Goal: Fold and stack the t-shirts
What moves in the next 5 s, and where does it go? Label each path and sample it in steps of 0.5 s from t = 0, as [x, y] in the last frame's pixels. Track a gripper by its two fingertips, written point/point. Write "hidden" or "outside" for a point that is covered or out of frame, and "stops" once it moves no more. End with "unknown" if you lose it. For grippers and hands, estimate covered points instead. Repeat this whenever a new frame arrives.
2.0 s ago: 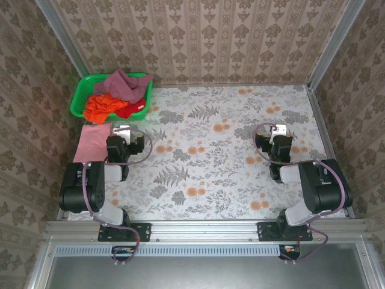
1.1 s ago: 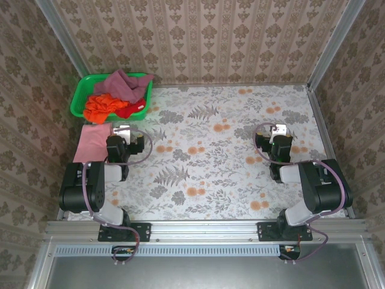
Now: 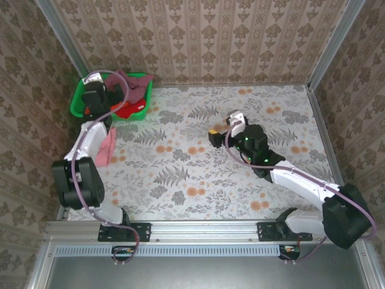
mauve t-shirt: [123, 86] [124, 86] [151, 93] [178, 100] [192, 118] [188, 144] [187, 144] [186, 143] [185, 143] [185, 143] [185, 139]
robot's left gripper: [93, 94]/[115, 87] [114, 85]/[120, 82] [117, 56]/[117, 56] [148, 28]/[149, 28] [175, 94]/[176, 94] [129, 134]/[147, 127] [160, 122]/[181, 122] [155, 119]/[168, 118] [169, 121]/[170, 121] [171, 120]/[172, 119] [168, 98]/[168, 98]
robot's right gripper: [211, 129]/[231, 119] [197, 139]/[215, 127] [195, 138]/[213, 126] [194, 137]/[212, 126] [207, 137]/[227, 130] [226, 135]/[246, 135] [219, 140]/[238, 142] [218, 141]/[236, 145] [217, 143]/[235, 147] [221, 140]/[228, 144] [233, 121]/[233, 121]

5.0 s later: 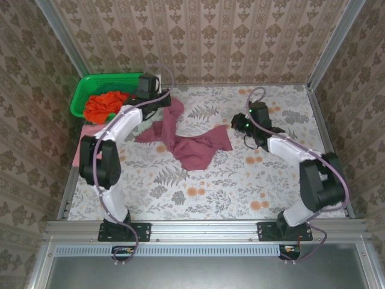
mauve t-shirt: [185, 139] [188, 136] [185, 135] [197, 118] [207, 111] [203, 116] [203, 121] [204, 124] [206, 129] [208, 134] [209, 134]
robot's left gripper: [168, 97]/[168, 97] [158, 78]/[158, 78] [151, 89]/[152, 89] [128, 82]/[128, 82] [109, 79]/[110, 79] [120, 81]/[120, 81] [114, 50]/[114, 50] [148, 48]/[148, 48] [178, 88]/[194, 86] [164, 88]/[184, 86] [178, 141]/[193, 136]
robot's right gripper: [234, 120]/[234, 120] [221, 112]/[234, 115] [207, 142]/[209, 143] [244, 96]/[244, 96] [289, 82]/[289, 82] [279, 80]/[279, 80] [282, 81]/[282, 81] [268, 121]/[268, 122] [249, 151]/[250, 151] [227, 148]/[244, 145] [213, 113]/[226, 112]

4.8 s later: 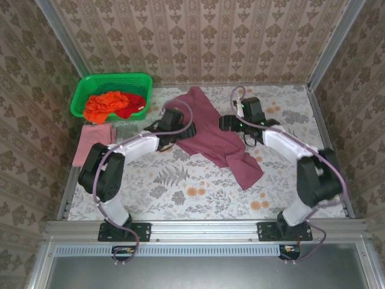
mauve t-shirt: [209, 134] [209, 134] [208, 129] [206, 134] [205, 138] [206, 137] [206, 137] [207, 137] [208, 137] [208, 137] [205, 127]
robot's left gripper: [174, 132]/[191, 128] [184, 139]/[192, 135] [184, 131]/[184, 131] [178, 114]/[181, 113] [175, 113]/[193, 111] [153, 143]/[173, 143] [156, 172]/[167, 175] [159, 180]/[167, 182] [162, 179]/[162, 179] [161, 180]/[161, 180] [142, 143]/[142, 143]
robot's right gripper: [222, 122]/[237, 122] [206, 111]/[217, 112] [219, 113]/[220, 113] [229, 139]/[229, 139] [235, 135]/[243, 138] [256, 129]/[268, 135] [254, 131]/[266, 138] [254, 130]/[265, 136] [243, 119]/[256, 122] [242, 122]/[244, 123] [254, 90]/[255, 90]

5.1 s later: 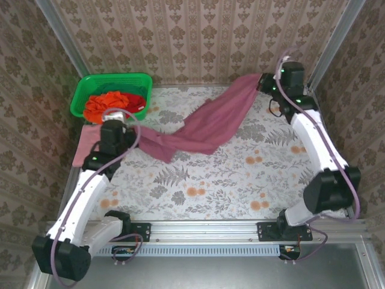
mauve t-shirt: [205, 124] [217, 112] [219, 125] [216, 115] [220, 121] [228, 136] [232, 146] [230, 146] [232, 147] [241, 151] [241, 151]
robot's left gripper: [129, 132]/[129, 132] [105, 103]/[106, 103] [113, 95]/[114, 94] [106, 94]/[106, 94] [146, 140]/[146, 140] [146, 156]/[147, 156] [125, 160]/[146, 154] [132, 160]/[146, 152] [141, 162]/[155, 156] [151, 163]/[167, 158] [172, 179]/[182, 173]
robot's right gripper: [263, 78]/[263, 78] [308, 62]/[308, 62] [291, 60]/[291, 60] [294, 59]/[294, 59] [270, 74]/[275, 77] [266, 114]/[282, 122] [265, 164]/[279, 173] [254, 175]/[265, 181] [265, 173]/[265, 173] [289, 164]/[290, 165] [287, 164]/[287, 165]

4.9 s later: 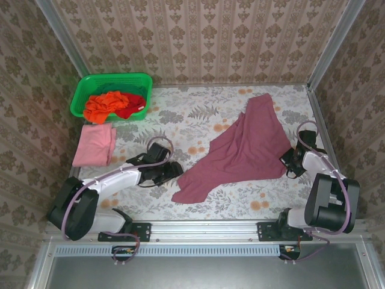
mauve t-shirt: [241, 151] [241, 151] [236, 144] [220, 130] [218, 124] [216, 118] [214, 119] [213, 142] [210, 135] [210, 137] [280, 163]
robot's left gripper: [169, 178]/[180, 173] [178, 179]/[183, 175] [175, 155]/[175, 155] [126, 108]/[126, 108] [138, 80]/[138, 80] [116, 38]/[116, 38] [149, 145]/[149, 144] [148, 166]/[148, 165] [146, 161]/[146, 161] [126, 133]/[126, 133] [103, 107]/[104, 107]
robot's right gripper: [287, 165]/[287, 165] [286, 166]/[286, 166] [293, 148]/[293, 149] [320, 109]/[320, 109] [300, 82]/[300, 82] [315, 39]/[315, 39] [285, 143]/[285, 144] [278, 166]/[278, 166] [280, 158]/[281, 159] [300, 128]/[301, 128] [329, 109]/[329, 109]

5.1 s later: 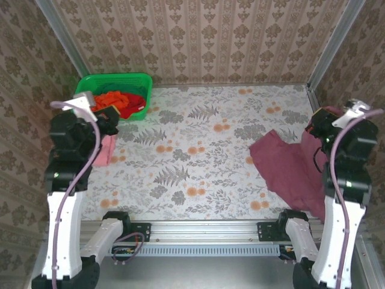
mauve t-shirt: [298, 169] [294, 170] [293, 170] [289, 168] [247, 148] [229, 134] [226, 133] stops
robot's left gripper: [113, 107]/[115, 106] [193, 130]/[207, 129] [261, 143]/[269, 144] [254, 150]/[261, 150] [209, 125]/[215, 123] [183, 122]/[196, 119] [213, 149]/[229, 143] [225, 161]/[234, 152] [226, 157]/[230, 151] [224, 150]/[224, 150] [180, 120]/[180, 120]
robot's right gripper: [321, 110]/[321, 110] [312, 126]/[312, 126] [318, 132]/[318, 132] [309, 135]/[309, 135] [274, 135]/[274, 135] [281, 120]/[281, 120] [286, 116]/[286, 116] [286, 120]/[286, 120] [287, 123]/[287, 123] [289, 122]/[289, 122] [313, 108]/[313, 108]

